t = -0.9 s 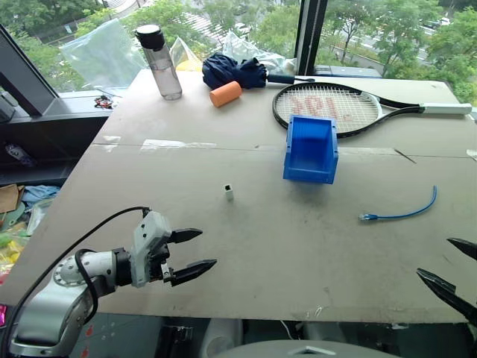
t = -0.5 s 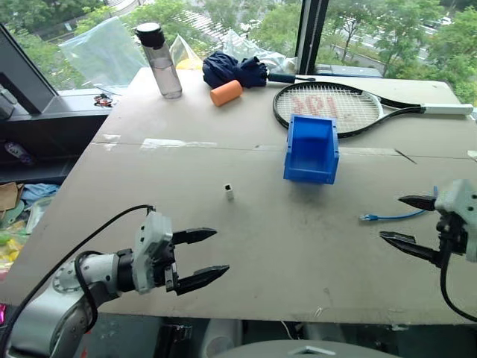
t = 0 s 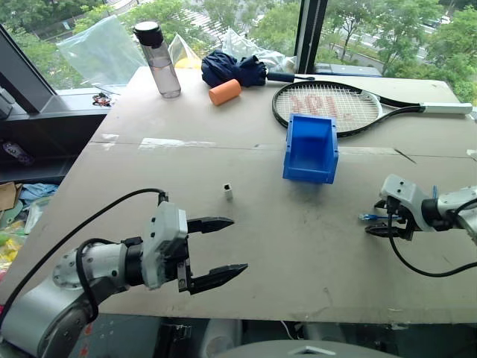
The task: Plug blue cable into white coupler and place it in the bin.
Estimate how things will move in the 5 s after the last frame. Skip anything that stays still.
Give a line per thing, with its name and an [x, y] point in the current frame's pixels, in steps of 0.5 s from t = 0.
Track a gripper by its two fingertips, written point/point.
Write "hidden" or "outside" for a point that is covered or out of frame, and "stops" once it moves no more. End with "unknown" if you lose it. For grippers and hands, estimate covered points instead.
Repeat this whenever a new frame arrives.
blue cable: [405, 213] [364, 214] [340, 214] [340, 214] [337, 210] [341, 195] [346, 178] [356, 166] [358, 170] [360, 173] [333, 163]
white coupler: [229, 192] hidden hidden hidden hidden hidden hidden [223, 194] [228, 194] [233, 194] [260, 208]
left gripper: [234, 222]/[248, 265] [242, 209]/[256, 248] [261, 198]/[272, 234] [290, 200]/[297, 230] [299, 210]/[301, 220] [294, 198]/[295, 202] [287, 180]/[288, 183] [255, 160]/[256, 163] [250, 173]/[252, 178] [246, 186]/[248, 193] [269, 207]/[271, 217]
right gripper: [373, 207]/[365, 230] [326, 210]/[322, 223] [306, 199]/[300, 223] [365, 222]/[346, 251] [365, 235]/[338, 254] [345, 214]/[324, 227] [323, 187]/[312, 195] [314, 166]/[311, 169] [313, 171]/[310, 174] [313, 176]/[310, 179] [288, 191]/[285, 196]

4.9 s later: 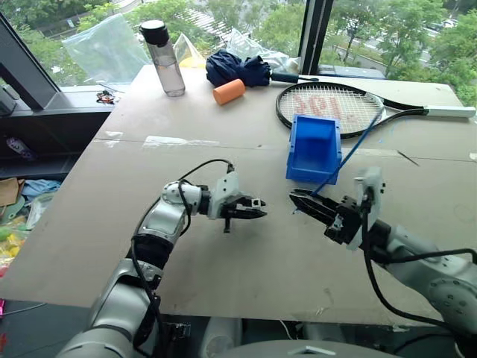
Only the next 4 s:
blue cable: [341, 163] [298, 160] [301, 163] [301, 165] [300, 167] [286, 166] [273, 163] [341, 107] [309, 125]
white coupler: [256, 205] [276, 218] [275, 221] [274, 223] [274, 224] [274, 224] [274, 224] [297, 167] [296, 158]
left gripper: [265, 204]/[268, 213] [285, 219]/[285, 230] [283, 222]/[283, 233] [283, 223]/[282, 235] [282, 224]/[282, 235] [282, 224]/[282, 235] [282, 224]/[282, 234] [255, 192]/[266, 219] [257, 179]/[277, 206]
right gripper: [293, 189]/[289, 195] [270, 195]/[268, 204] [270, 200]/[267, 207] [269, 202]/[266, 209] [269, 206]/[265, 213] [266, 208]/[262, 215] [262, 209]/[259, 216] [297, 144]/[294, 150] [322, 125]/[320, 129]

